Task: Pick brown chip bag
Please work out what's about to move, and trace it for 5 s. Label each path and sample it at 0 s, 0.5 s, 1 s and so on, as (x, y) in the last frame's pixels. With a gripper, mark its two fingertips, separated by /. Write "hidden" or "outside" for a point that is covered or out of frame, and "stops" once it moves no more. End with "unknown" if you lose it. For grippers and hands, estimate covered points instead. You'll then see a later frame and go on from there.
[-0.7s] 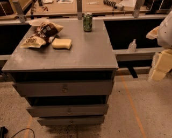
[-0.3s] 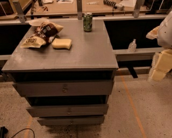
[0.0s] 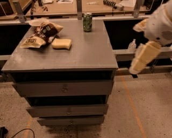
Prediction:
robot gripper with yellow fingers: (134, 73)/(131, 69) (98, 62)/(96, 58) (85, 55)/(83, 52) (78, 52)/(77, 49) (63, 51)/(62, 48) (55, 54)/(55, 48) (51, 54)/(51, 46) (45, 53)/(47, 43) (37, 51)/(41, 41) (30, 50)/(35, 39) (26, 49)/(31, 38)

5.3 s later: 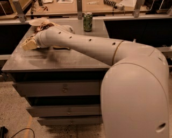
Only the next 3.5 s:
brown chip bag: (42, 35) (37, 34) (33, 33) (40, 31) (47, 27) (55, 28) (60, 25) (62, 22)
yellow sponge: (62, 44) hidden hidden hidden (62, 44) (66, 45) (69, 45) (69, 45)
robot gripper with yellow fingers: (23, 48)/(30, 37) (25, 45)/(29, 37) (26, 42)/(28, 38) (32, 38)/(34, 35) (39, 34)/(41, 32) (48, 35)/(49, 32) (54, 31)/(55, 28) (56, 28)/(56, 25)

